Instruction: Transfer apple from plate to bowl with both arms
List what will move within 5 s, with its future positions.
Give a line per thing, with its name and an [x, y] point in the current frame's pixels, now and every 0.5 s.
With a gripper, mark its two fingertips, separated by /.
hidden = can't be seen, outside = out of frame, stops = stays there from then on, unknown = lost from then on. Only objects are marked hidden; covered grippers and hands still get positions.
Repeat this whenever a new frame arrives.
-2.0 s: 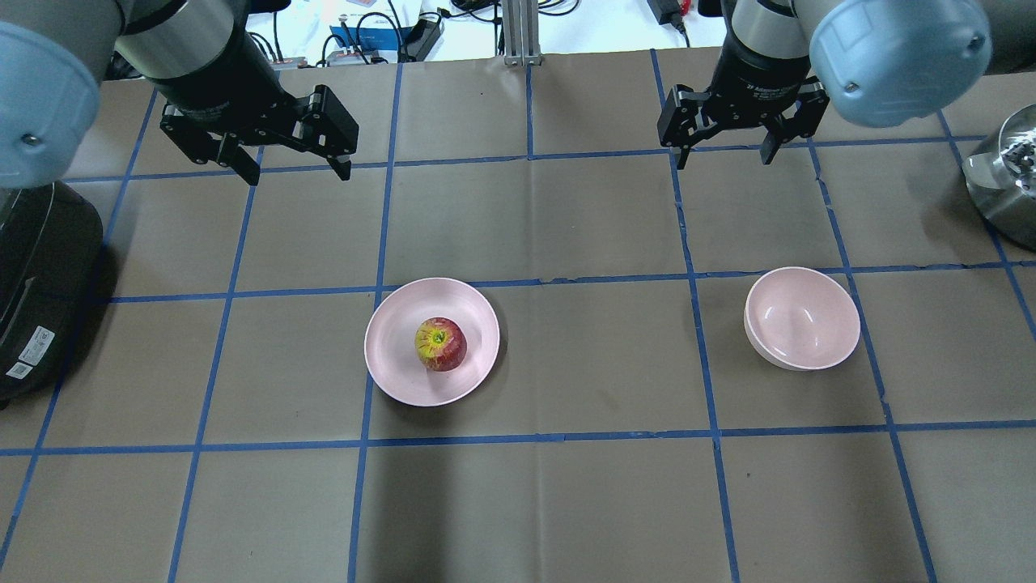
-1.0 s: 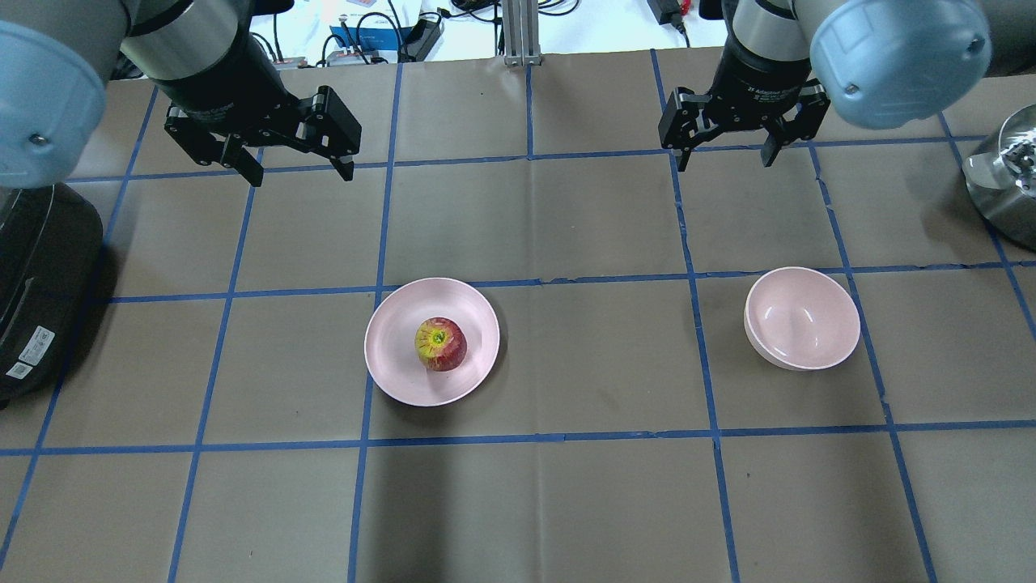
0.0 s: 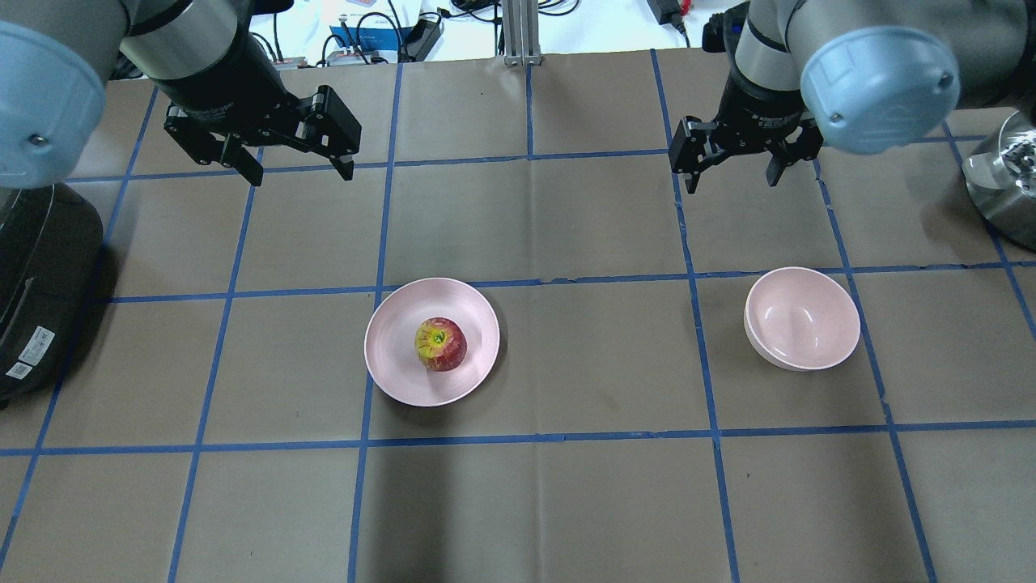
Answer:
red-yellow apple: [440, 343] [440, 343] [440, 343] [440, 343] [440, 343] [440, 343] [440, 343] [439, 344] [441, 333] [444, 314] [447, 296]
pink bowl: [801, 319] [801, 319] [801, 319] [801, 319] [801, 319] [801, 319] [801, 319] [759, 295] [718, 289] [682, 295] [647, 302]
robot's left gripper: [265, 179]/[347, 173] [265, 179]/[347, 174] [277, 211]/[358, 207] [308, 276]/[381, 273] [348, 309]/[414, 307] [389, 316]/[451, 316] [401, 325]/[461, 325] [412, 333]/[468, 336] [421, 335]/[464, 338] [419, 314]/[464, 315] [421, 285]/[467, 284]
robot's right gripper: [694, 185]/[768, 179] [748, 232]/[815, 229] [761, 243]/[827, 239] [763, 253]/[828, 250] [805, 271]/[869, 269] [812, 297]/[868, 295] [815, 316]/[855, 315] [822, 293]/[824, 293] [723, 273]/[726, 273] [685, 292]/[688, 293] [666, 283]/[691, 289]

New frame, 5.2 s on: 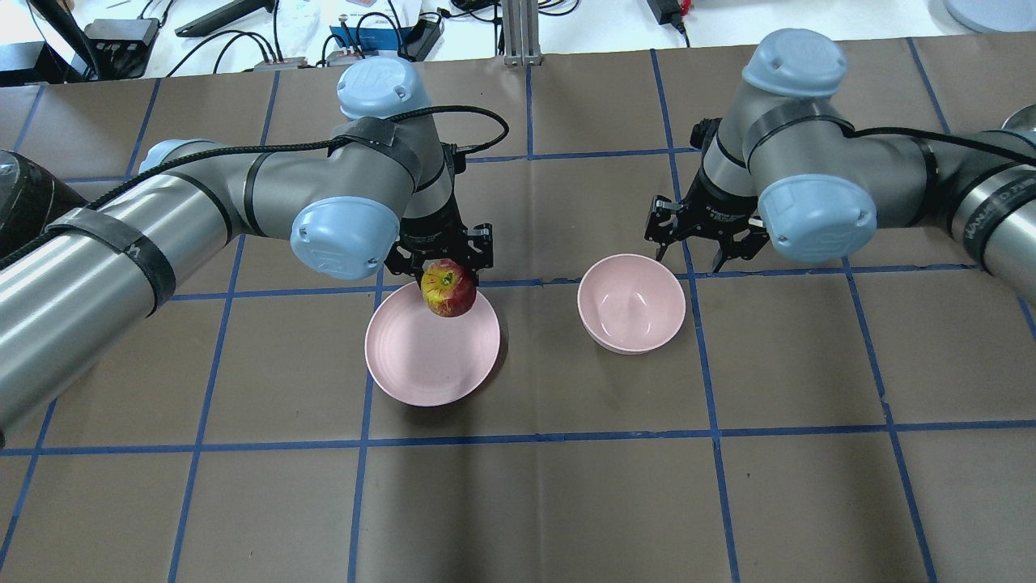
red-yellow apple: [448, 288] [524, 283] [600, 283] [640, 304] [634, 321] stops
robot's left gripper: [426, 284]/[473, 281] [476, 283]/[524, 275] [579, 276]/[627, 263] [617, 304]/[663, 295] [603, 315]/[657, 311] [582, 274]/[647, 267] [417, 218]/[496, 210] [314, 196]/[398, 181] [297, 189]/[382, 177] stops
robot's right gripper: [664, 255]/[710, 265] [716, 169]/[790, 177] [749, 147]/[827, 153] [762, 143]/[843, 148] [772, 147]/[854, 152] [775, 147]/[857, 153] [736, 146]/[817, 150] [702, 151]/[782, 151] [698, 147]/[779, 147] [699, 150]/[781, 150] [700, 172]/[783, 172]

